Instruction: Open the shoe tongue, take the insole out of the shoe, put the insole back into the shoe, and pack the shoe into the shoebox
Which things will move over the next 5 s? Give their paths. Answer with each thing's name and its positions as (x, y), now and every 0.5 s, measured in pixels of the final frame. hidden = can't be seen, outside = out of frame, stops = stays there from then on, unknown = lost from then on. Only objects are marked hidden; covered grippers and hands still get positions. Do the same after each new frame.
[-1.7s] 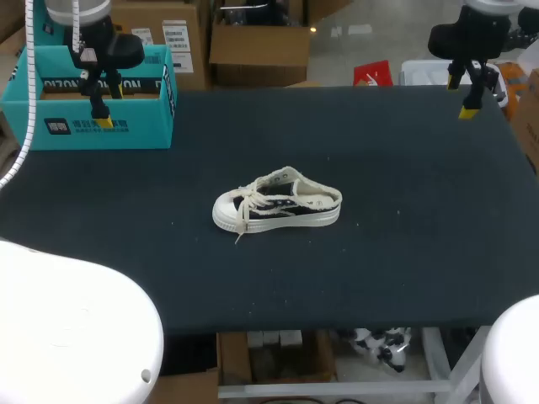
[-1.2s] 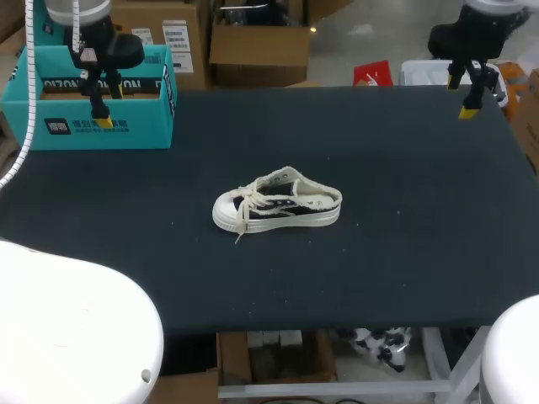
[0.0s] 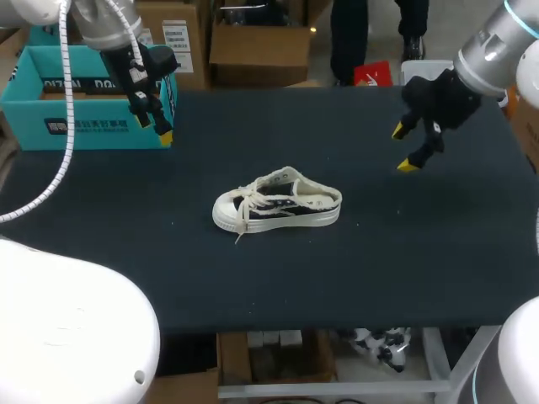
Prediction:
robot's left gripper: (155, 127) (184, 139) (192, 138) (215, 151) (224, 154) (231, 156) (232, 160) (232, 160) (231, 161) (236, 164) (271, 165)
robot's right gripper: (403, 148) (375, 168) (354, 182) (341, 196) (334, 202) (329, 205) (322, 206) stops

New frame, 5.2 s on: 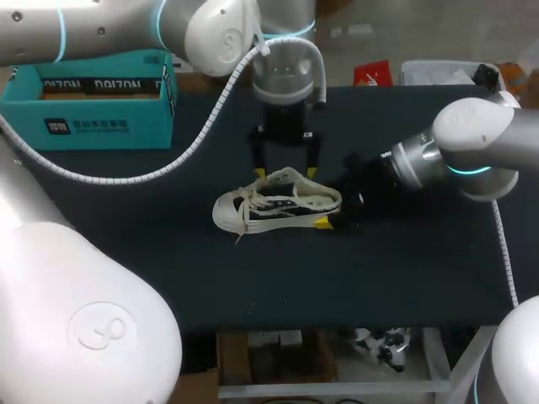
robot's left gripper: (284, 169) (290, 182) (286, 181) (272, 170) (236, 175) (229, 178) (232, 159) (250, 147) (260, 154) (266, 152) (280, 172)

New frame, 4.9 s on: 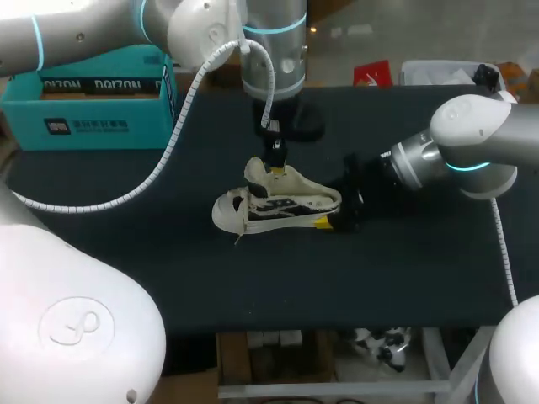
robot's left gripper: (281, 166) (285, 182) (283, 200) (281, 212) (280, 214) (282, 214) (283, 214) (281, 208) (282, 199) (285, 199) (288, 189)

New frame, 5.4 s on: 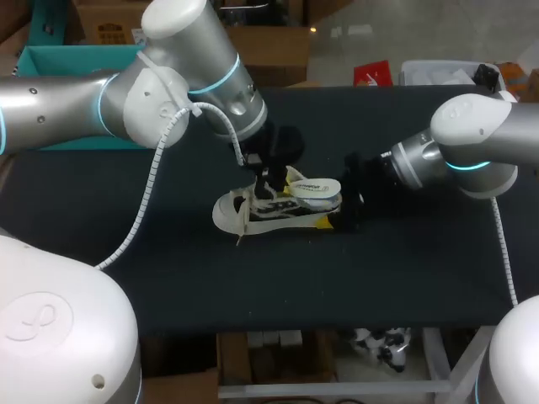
blue and white insole: (285, 199) (286, 194) (287, 194) (288, 194) hidden hidden hidden (302, 187) (313, 176) (313, 162) (303, 150)
robot's left gripper: (285, 186) (287, 186) (294, 188) (306, 193) (314, 190) (315, 186) (314, 185) (316, 179) (326, 159) (335, 144) (306, 131)
robot's right gripper: (319, 209) (319, 209) (319, 209) (319, 209) (319, 209) (319, 209) (319, 209) (319, 209) (323, 208) (354, 199) (351, 174)

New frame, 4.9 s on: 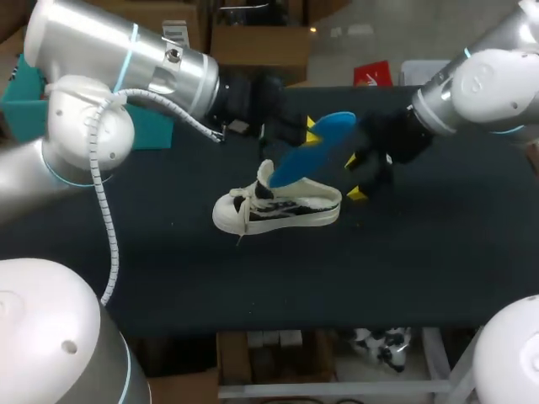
black and white canvas shoe: (277, 205) (277, 205) (277, 205) (277, 205) (277, 205) (278, 205) (280, 204) (287, 198) (290, 205) (293, 210) (297, 210)
blue and white insole: (310, 151) (273, 146) (239, 142) (205, 150) (191, 156) (191, 156) (197, 151) (216, 132) (236, 114) (240, 106) (247, 103)
robot's left gripper: (314, 133) (268, 122) (236, 121) (200, 128) (189, 135) (187, 137) (192, 131) (211, 110) (227, 89) (227, 80) (236, 77)
robot's right gripper: (354, 178) (336, 163) (316, 162) (297, 168) (292, 173) (291, 172) (295, 171) (298, 170) (306, 183) (308, 190) (319, 189)

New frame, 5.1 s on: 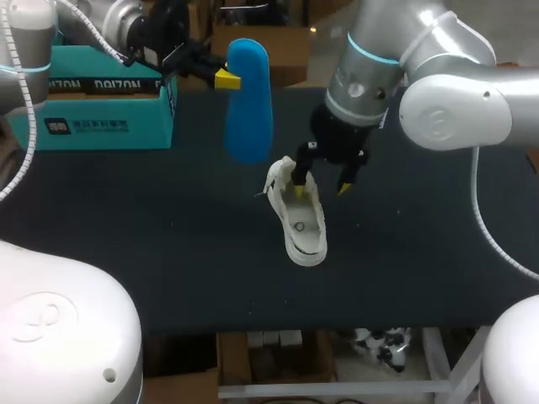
blue and white insole: (248, 103) (245, 112) (250, 123) (252, 123) (251, 116) (253, 121) (263, 141) (282, 171) (300, 181) (308, 190) (309, 191)
robot's left gripper: (235, 75) (232, 77) (229, 100) (233, 89) (233, 80) (234, 82) (248, 114) (268, 152) (285, 169) (296, 178) (296, 182)
robot's right gripper: (323, 187) (328, 190) (357, 192) (353, 201) (352, 200) (345, 198) (339, 196) (327, 204) (323, 208) stops

